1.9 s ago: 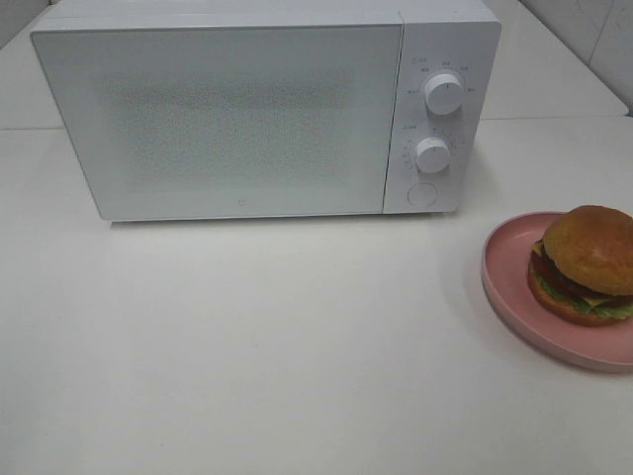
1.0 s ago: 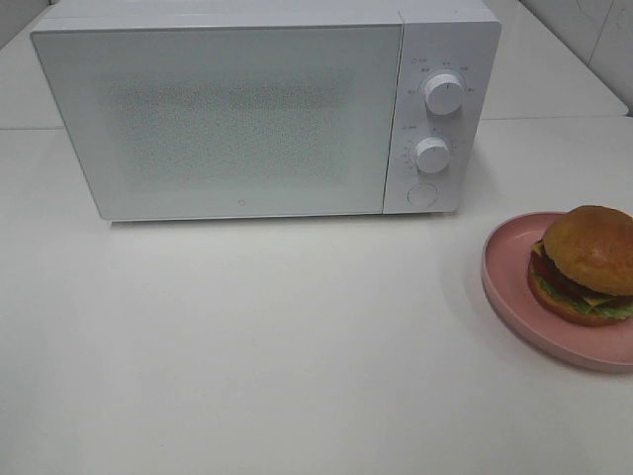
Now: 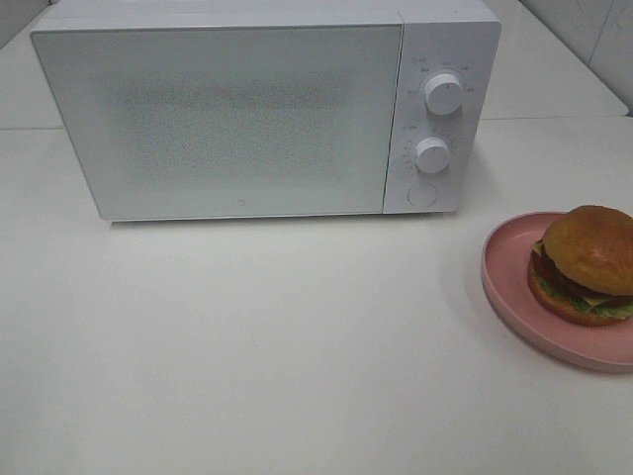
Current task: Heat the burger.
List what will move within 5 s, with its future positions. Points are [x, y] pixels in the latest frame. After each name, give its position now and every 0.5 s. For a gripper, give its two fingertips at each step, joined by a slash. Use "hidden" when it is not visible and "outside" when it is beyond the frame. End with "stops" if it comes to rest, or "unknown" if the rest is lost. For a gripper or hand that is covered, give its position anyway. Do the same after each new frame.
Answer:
black robot gripper: outside outside outside outside outside outside outside outside [485, 107]/[490, 97] [402, 165]/[407, 156] [385, 147]/[391, 138]

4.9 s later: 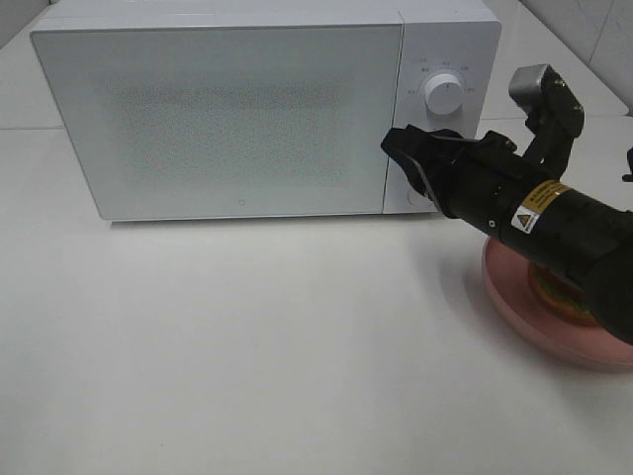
white microwave door: [228, 124] [228, 124] [228, 124] [228, 124] [228, 124] [228, 124] [228, 124] [228, 124] [220, 146] [201, 176] [146, 215]
black robot gripper: [383, 145]/[389, 137] [394, 152]/[399, 144] [403, 162]/[406, 155] [406, 179]/[409, 173] [417, 183]/[420, 178] [418, 192]/[420, 186] [414, 196]/[416, 190] [410, 199]/[412, 193] [409, 198]/[411, 192] [407, 197]/[409, 191] [392, 195]/[395, 188]

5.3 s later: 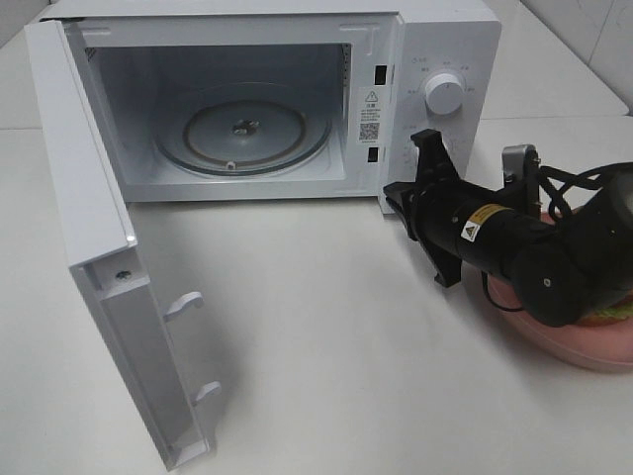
black robot gripper: [384, 193]/[387, 186] [354, 194]/[357, 186] [329, 213]/[333, 203] [367, 217]/[372, 203] [405, 222]/[411, 203] [445, 265]/[467, 252] [422, 276]/[468, 258] [422, 276]/[468, 258] [418, 279]/[490, 256] [442, 276]/[516, 252] [461, 290]/[535, 267]

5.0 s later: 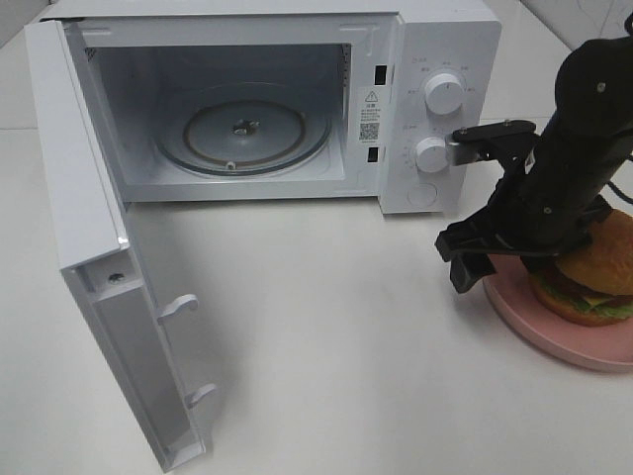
pink plate: [582, 291] [583, 280] [583, 277] [581, 276] [580, 275] [581, 276] [582, 277] [572, 280] [569, 276] [561, 265] [509, 274]
burger: [587, 265] [587, 256] [587, 253] [586, 252] [586, 251] [587, 252] [587, 252] [581, 250] [578, 245] [578, 235] [520, 237]
black robot gripper: [461, 290]/[535, 267] [459, 298]/[517, 276] [457, 297]/[516, 275] [449, 296]/[513, 271] [442, 295]/[509, 268] [445, 311]/[512, 281] [448, 328]/[514, 293] [473, 314]/[503, 293] [485, 312]/[507, 294] [504, 300]/[522, 282] [480, 312]/[492, 294]

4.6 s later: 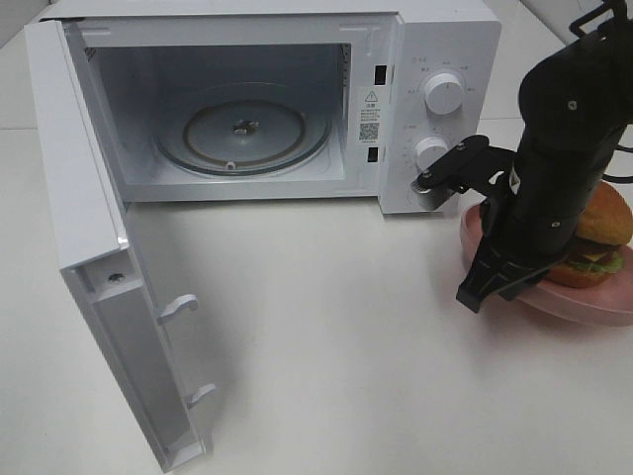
pink plate: [559, 262] [496, 276] [434, 291] [370, 294] [300, 255] [273, 200] [249, 168] [252, 152] [256, 141] [255, 154] [246, 161]
burger: [578, 233] [506, 238] [434, 243] [360, 241] [280, 207] [252, 148] [228, 128] [235, 112] [242, 103] [241, 117] [235, 125]
black robot gripper: [507, 298]/[525, 280] [473, 316]/[484, 297] [438, 334]/[442, 314] [399, 342]/[397, 322] [342, 311]/[339, 292] [318, 254]/[315, 237] [286, 214]/[283, 197] [282, 193]/[279, 178] [280, 178]/[277, 165] [280, 193]/[277, 179] [275, 204]/[272, 190]

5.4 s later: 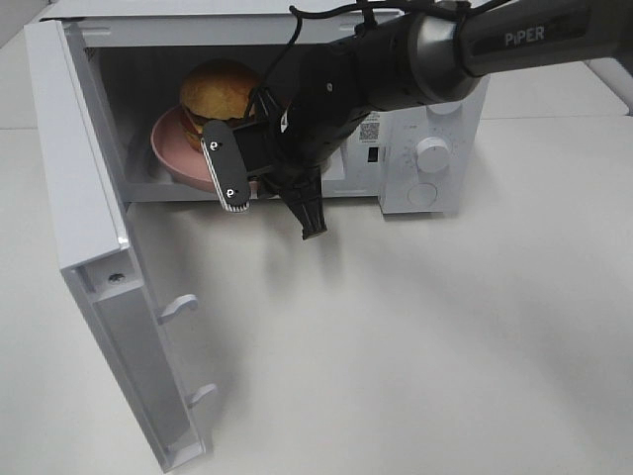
pink plate: [232, 145] [247, 137] [254, 135] stops
burger: [225, 107] [241, 99] [248, 100] stops
black robot gripper: [261, 188]/[258, 173] [266, 179]/[264, 164] [263, 182]/[272, 161] [264, 191]/[285, 174] [273, 204]/[308, 181] [307, 223]/[356, 180] [377, 239]/[429, 203] [468, 259]/[512, 230] outside outside outside

